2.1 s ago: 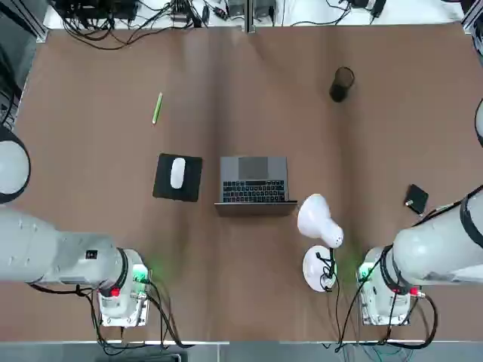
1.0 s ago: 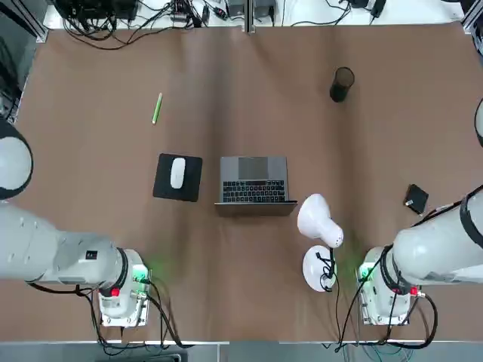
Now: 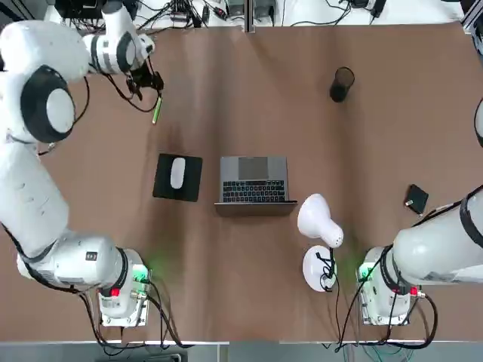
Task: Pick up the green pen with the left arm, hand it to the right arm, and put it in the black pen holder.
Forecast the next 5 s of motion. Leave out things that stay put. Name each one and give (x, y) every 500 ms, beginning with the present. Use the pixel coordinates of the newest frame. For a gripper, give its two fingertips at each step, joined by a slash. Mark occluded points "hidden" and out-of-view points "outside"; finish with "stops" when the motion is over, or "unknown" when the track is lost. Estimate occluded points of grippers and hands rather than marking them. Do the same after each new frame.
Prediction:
green pen: (158, 109) (158, 109) (158, 109) (157, 103) (159, 76) (171, 34) (195, 14) (221, 19) (236, 21) (246, 28) (251, 27)
left gripper: (141, 99)/(161, 95) (144, 112)/(162, 109) (149, 122)/(161, 120) (154, 113)/(158, 113) (156, 88)/(161, 87) (165, 51)/(169, 50) (185, 31)/(188, 29) (209, 32)/(212, 29) (223, 35)/(226, 32) (232, 42)/(236, 37) (236, 43)/(240, 38)
right gripper: outside outside outside outside outside outside outside outside (298, 19)/(297, 4) (268, 26)/(267, 11) (259, 28)/(257, 13)

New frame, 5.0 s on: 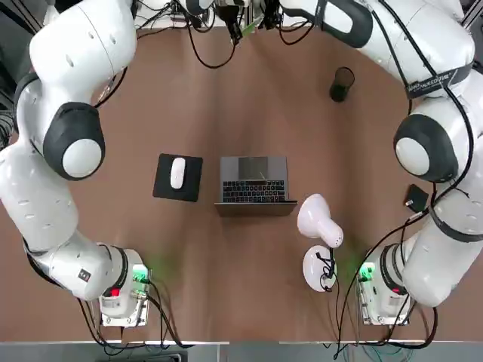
green pen: (251, 27) (250, 24) (250, 23) (279, 23) (308, 23) (334, 26) (345, 38) (347, 51) (345, 64) (344, 75) (341, 82)
left gripper: (236, 43)/(240, 38) (235, 41)/(239, 35) (235, 40)/(240, 32) (212, 33)/(217, 25) (190, 26)/(195, 17) (166, 18)/(172, 8) outside outside outside outside outside
right gripper: (259, 28)/(257, 13) (255, 23)/(254, 17) (255, 23)/(254, 17) (283, 16)/(282, 10) (310, 9)/(309, 4) (333, 11)/(333, 6) (342, 25)/(344, 21) (345, 43)/(347, 38) (342, 57)/(345, 52) (345, 57)/(350, 47) (349, 34)/(352, 20)

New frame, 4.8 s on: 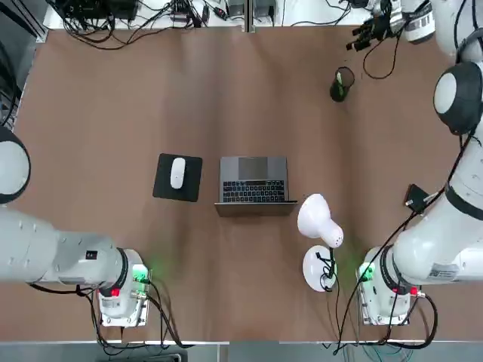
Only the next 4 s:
right gripper: (347, 48)/(353, 32) (352, 14)/(349, 2) outside outside outside outside outside outside outside

